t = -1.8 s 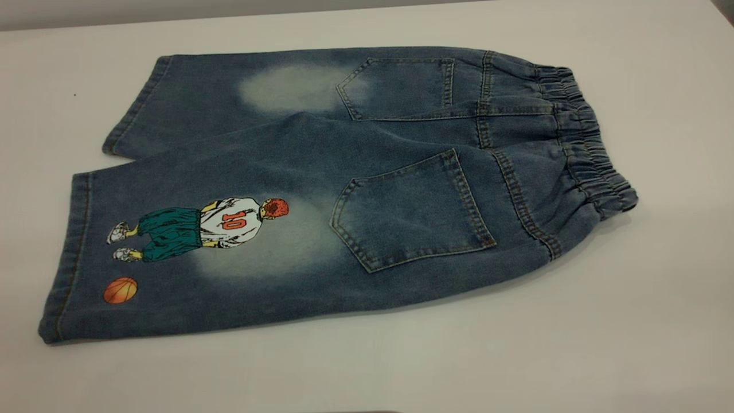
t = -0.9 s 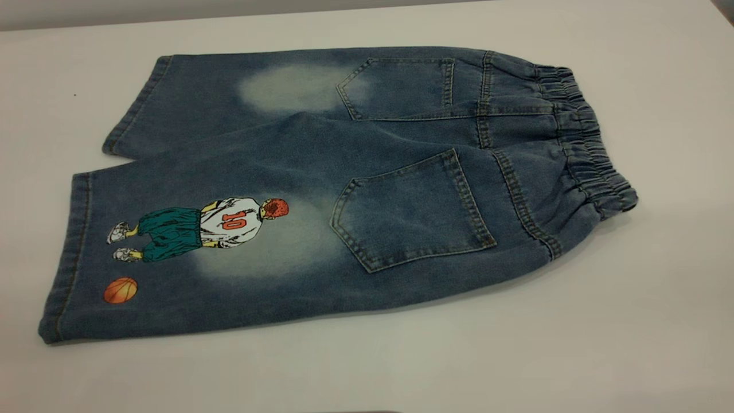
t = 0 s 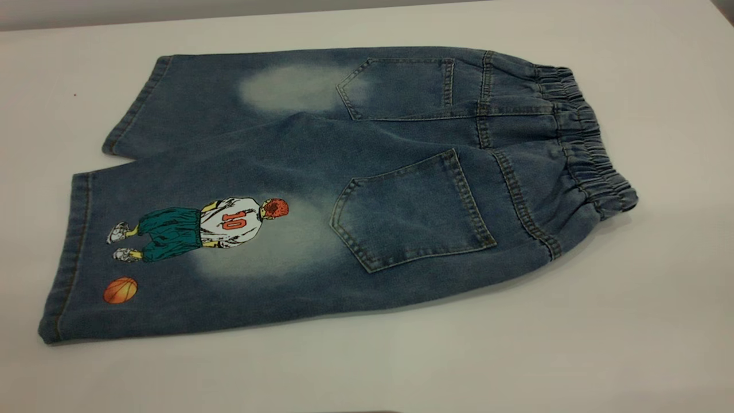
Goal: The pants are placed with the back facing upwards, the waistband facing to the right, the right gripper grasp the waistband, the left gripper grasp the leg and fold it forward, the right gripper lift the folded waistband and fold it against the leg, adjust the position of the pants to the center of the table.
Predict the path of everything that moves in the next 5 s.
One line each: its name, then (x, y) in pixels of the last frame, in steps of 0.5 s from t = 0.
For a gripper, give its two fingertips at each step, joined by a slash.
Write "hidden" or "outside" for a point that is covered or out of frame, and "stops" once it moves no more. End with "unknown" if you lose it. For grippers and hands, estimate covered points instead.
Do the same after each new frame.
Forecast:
left gripper: outside outside outside outside outside outside outside outside (81, 247)/(22, 265) (69, 308)/(8, 320) (71, 325)/(16, 337)
right gripper: outside outside outside (630, 98)/(700, 138) (584, 159)/(648, 201) (583, 187)/(640, 230) (578, 189)/(618, 224) (587, 200)/(612, 223) (596, 211)/(610, 224) stops

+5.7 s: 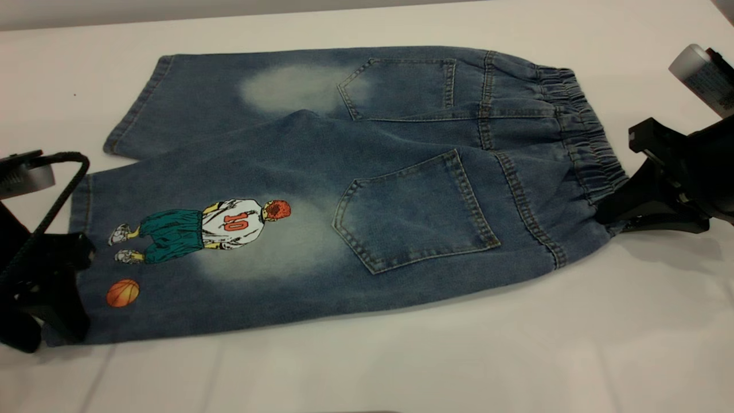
blue denim pants: (338, 190) (345, 176) (353, 134) (346, 102) (354, 93) (361, 89) (360, 80) (365, 77) (380, 73) stops
left gripper: (80, 335)/(34, 346) (85, 278)/(73, 282) (83, 101)/(72, 110) (94, 42)/(84, 53) (137, 23)/(126, 33) (196, 18)/(184, 29) (211, 20)/(193, 35) (214, 22)/(192, 36) outside (218, 47)/(180, 44) (222, 45)/(186, 44)
right gripper: (596, 212)/(610, 225) (598, 187)/(612, 200) (611, 92)/(621, 105) (604, 27)/(615, 40) (590, 19)/(601, 31) (583, 9)/(594, 19) (583, 0)/(599, 4) (575, 0)/(602, 7) (571, 8)/(607, 22) (575, 35)/(626, 50) (559, 45)/(605, 57)

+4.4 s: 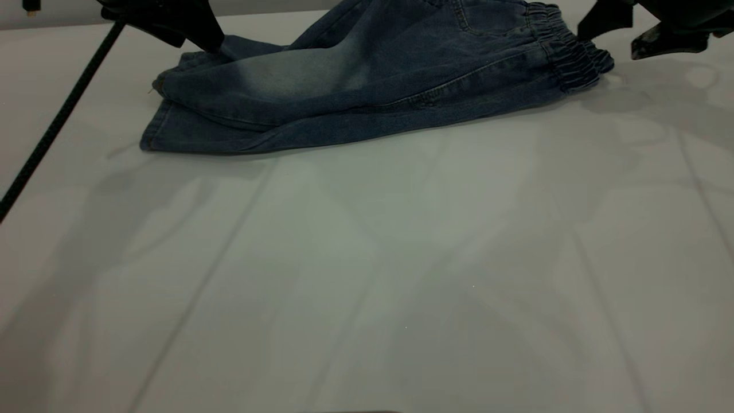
blue denim pants: (380, 73) (379, 73) (373, 73) (340, 76) (337, 76) (364, 78) (380, 79) (380, 79) (361, 80) (342, 81) (341, 85)
left gripper: (217, 47)/(179, 44) (220, 46)/(185, 44) (227, 44)/(190, 44) (248, 48)/(211, 46) (305, 115)/(292, 128) (347, 77)/(318, 77) (372, 54)/(332, 46) (370, 73)/(330, 64) (367, 113)/(331, 102) (367, 120)/(331, 108) (368, 103)/(332, 91)
right gripper: (580, 33)/(633, 50) (563, 41)/(610, 53) (548, 53)/(591, 68) (548, 67)/(563, 74) (568, 0)/(577, 14) (581, 2)/(603, 28) (585, 21)/(617, 58) (574, 45)/(608, 88) (540, 38)/(578, 74) (511, 48)/(546, 71) outside

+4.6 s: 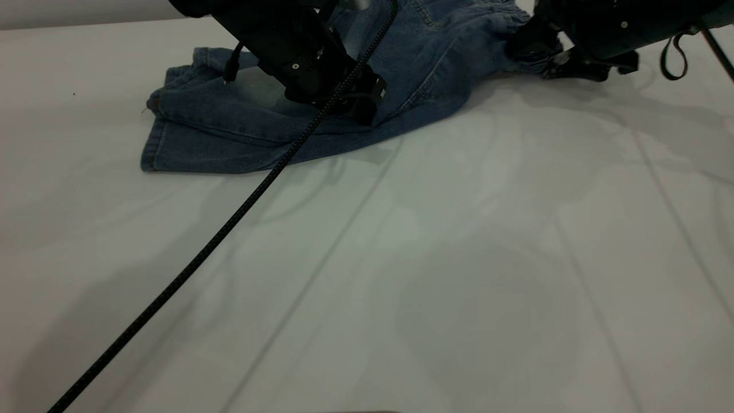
blue denim pants: (339, 81) (342, 86) (344, 91) (350, 100) (354, 112) (347, 121) (339, 130) (334, 135) stops
left gripper: (367, 120)/(331, 108) (368, 101)/(332, 89) (369, 82)/(332, 70) (331, 100)/(294, 89) (288, 126)/(252, 116) outside outside outside (218, 33)/(181, 18) stops
right gripper: (508, 49)/(542, 71) outside outside outside outside outside outside outside (278, 80)/(318, 75) (288, 89)/(323, 92) (304, 103)/(331, 122)

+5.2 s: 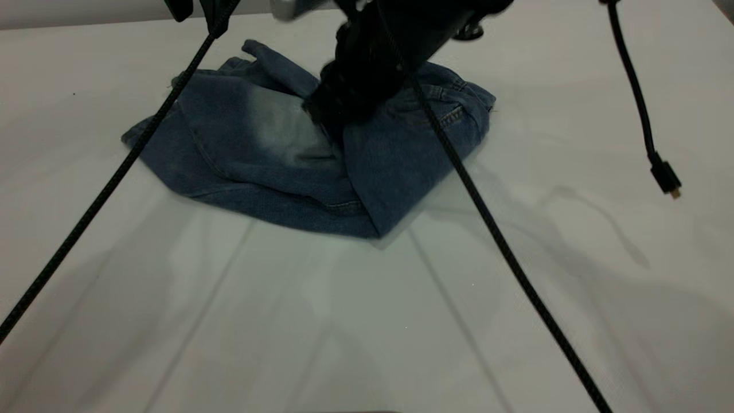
blue denim pants: (333, 133) (361, 126) (390, 119) (402, 114) (391, 122) (374, 138) (357, 153) (350, 159) stops
left gripper: (218, 32)/(181, 17) (256, 72)/(220, 59) (293, 111)/(260, 100) (284, 69)/(249, 52) outside outside outside outside (319, 62)/(291, 45) (325, 141)/(310, 118) (333, 175)/(319, 150)
right gripper: (311, 109)/(335, 134) (344, 67)/(364, 87) (378, 25)/(394, 40) (380, 5)/(396, 16) (351, 7)/(378, 17) (315, 12)/(358, 21) (278, 17)/(339, 26) (434, 3)/(491, 10) (525, 0)/(581, 7) stops

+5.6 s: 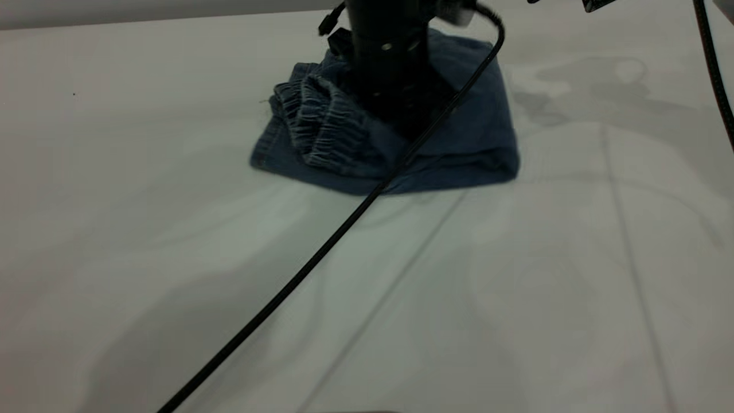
left gripper: (415, 135)/(381, 115) (404, 96)/(370, 78) outside outside outside outside outside outside outside outside outside

